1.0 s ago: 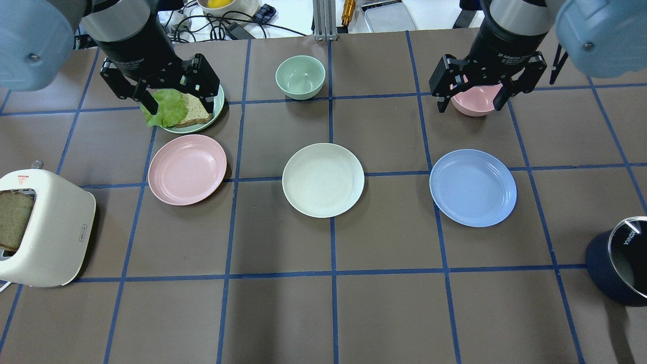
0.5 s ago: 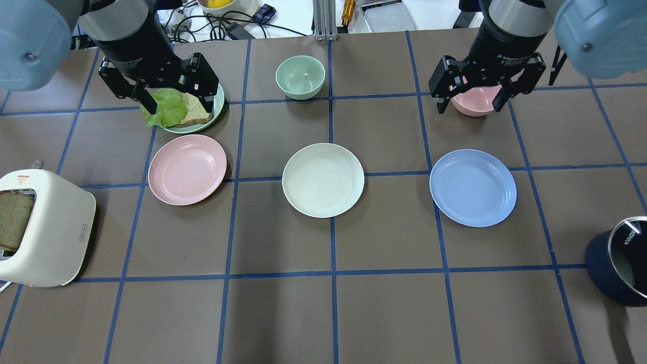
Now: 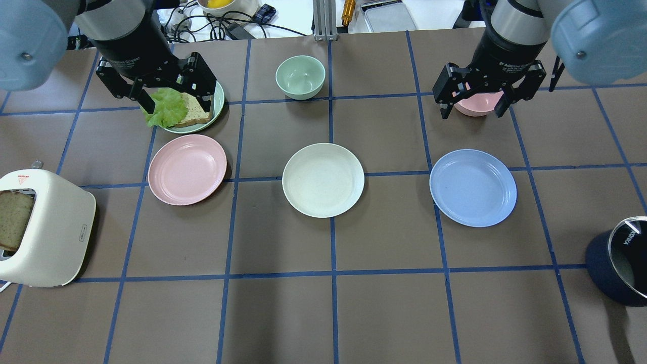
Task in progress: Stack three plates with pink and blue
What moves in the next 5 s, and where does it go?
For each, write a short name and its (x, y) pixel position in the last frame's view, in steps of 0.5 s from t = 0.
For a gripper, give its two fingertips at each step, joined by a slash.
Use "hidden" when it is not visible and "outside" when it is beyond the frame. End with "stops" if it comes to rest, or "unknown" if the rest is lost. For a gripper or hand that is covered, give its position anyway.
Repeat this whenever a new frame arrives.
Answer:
pink plate: (187, 169) (187, 169) (187, 169) (187, 169) (188, 168) (193, 166) (220, 162) (253, 159) (304, 159) (315, 171) (321, 177)
blue plate: (473, 187) (473, 187) (473, 187) (473, 187) (473, 187) (472, 188) (476, 181) (480, 173) (481, 164) (481, 161) (468, 158)
robot's left gripper: (156, 110)/(207, 109) (162, 119)/(210, 117) (194, 123)/(233, 122) (206, 147)/(241, 147) (215, 162)/(240, 162) (228, 162)/(230, 162) (243, 157)/(245, 157) (291, 147)/(293, 147) (342, 146)/(344, 146) (352, 158)/(354, 157) (342, 151)/(368, 146)
robot's right gripper: (446, 114)/(495, 114) (483, 132)/(527, 133) (499, 169)/(536, 171) (499, 186)/(531, 187) (506, 190)/(516, 190) (512, 186)/(514, 186) (516, 180)/(517, 180) (523, 170)/(524, 170) (525, 161)/(527, 161) (526, 160)/(528, 160) (516, 156)/(518, 156)

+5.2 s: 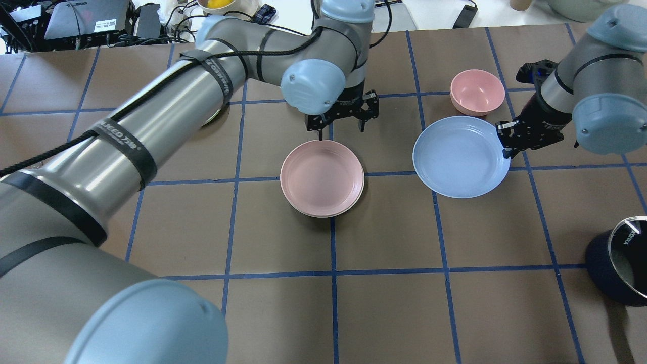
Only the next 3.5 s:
blue plate: (461, 157) (405, 156) (356, 159) (332, 163) (324, 173) stops
robot's left gripper: (322, 137)/(358, 130) (239, 105)/(285, 102) (184, 91)/(236, 90) (175, 112)/(227, 110) (174, 113)/(226, 110) (172, 111)/(224, 108) (169, 109)/(222, 107) (160, 110)/(213, 106)
robot's right gripper: (506, 155)/(508, 155) (449, 157)/(451, 157) (395, 167)/(396, 168) (372, 172)/(374, 172) (362, 171)/(376, 177) (386, 134)/(423, 142) (419, 113)/(467, 114) (436, 114)/(487, 110)

